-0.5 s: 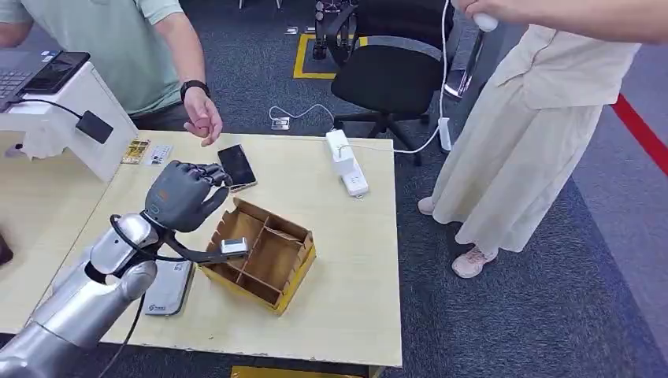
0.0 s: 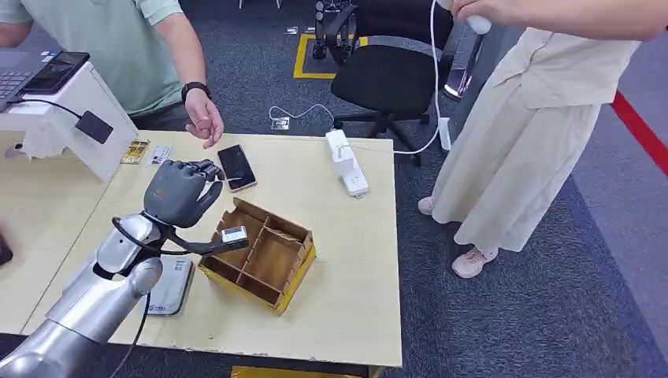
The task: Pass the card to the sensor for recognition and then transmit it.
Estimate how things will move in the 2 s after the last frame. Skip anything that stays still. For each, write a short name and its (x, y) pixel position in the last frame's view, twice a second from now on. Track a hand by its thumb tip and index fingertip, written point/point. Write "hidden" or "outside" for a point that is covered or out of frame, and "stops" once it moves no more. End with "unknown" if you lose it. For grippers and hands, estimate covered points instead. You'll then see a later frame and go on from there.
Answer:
thin small card: (230, 179) (215, 169) (201, 152) (187, 136) (173, 119)
grey robot hand: (219, 184)/(221, 174) (206, 174)/(207, 165) (193, 158)/(193, 149) (180, 142)/(179, 132) (167, 126)/(165, 116)
human hand on the left: (188, 127)/(206, 145) (189, 133)/(207, 152) (184, 127)/(198, 142) (179, 121)/(189, 132) (174, 115)/(179, 122)

